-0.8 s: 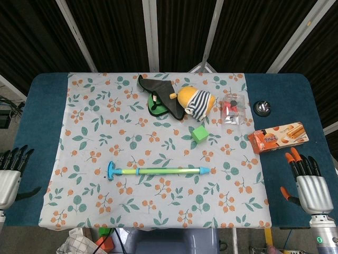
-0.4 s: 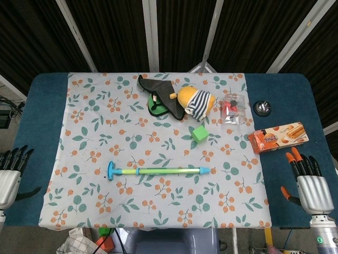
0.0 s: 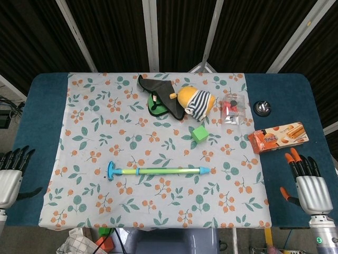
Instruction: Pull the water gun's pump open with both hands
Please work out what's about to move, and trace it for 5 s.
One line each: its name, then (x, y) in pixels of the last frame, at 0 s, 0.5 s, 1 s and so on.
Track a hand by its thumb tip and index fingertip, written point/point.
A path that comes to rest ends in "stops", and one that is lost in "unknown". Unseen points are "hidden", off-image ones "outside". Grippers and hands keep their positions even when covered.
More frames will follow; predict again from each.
left robot hand: (42, 188)/(35, 150) (62, 179)/(60, 157) (99, 179)/(100, 160) (119, 177)/(121, 160) (122, 175)/(125, 160) (120, 175)/(122, 160) (122, 174)/(124, 160) (124, 172)/(126, 159) (124, 172)/(127, 158) (122, 170)/(124, 156) (120, 170)/(123, 156)
right robot hand: (281, 187)/(286, 153) (279, 188)/(285, 154) (279, 187)/(284, 154) (278, 187)/(284, 153) (278, 187)/(284, 153) (277, 187)/(283, 154) (271, 188)/(275, 154) (249, 185)/(251, 156) (219, 182)/(219, 159) (203, 179)/(203, 159) (206, 180)/(208, 160)

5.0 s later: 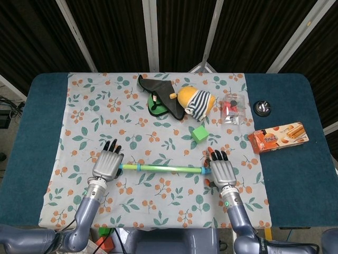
green and blue water gun: (158, 168) (159, 169) (159, 170) (160, 170) (162, 169) (163, 168) (163, 167) (164, 165) (164, 164) (165, 164) (166, 161)
left robot hand: (120, 170)/(123, 156) (121, 170)/(124, 156) (121, 170)/(124, 156) (122, 171)/(124, 157) (121, 171)/(123, 157) (113, 170)/(113, 157) (105, 169)/(105, 156) (99, 169)/(99, 156) (93, 168)/(92, 155) (91, 168)/(90, 155) (88, 174)/(91, 149)
right robot hand: (206, 180)/(208, 160) (202, 180)/(203, 161) (199, 180)/(199, 164) (201, 178)/(203, 161) (205, 176)/(208, 159) (216, 174)/(217, 158) (224, 172)/(226, 157) (231, 170)/(233, 155) (238, 169)/(239, 154) (242, 168)/(243, 153) (247, 169)/(249, 147)

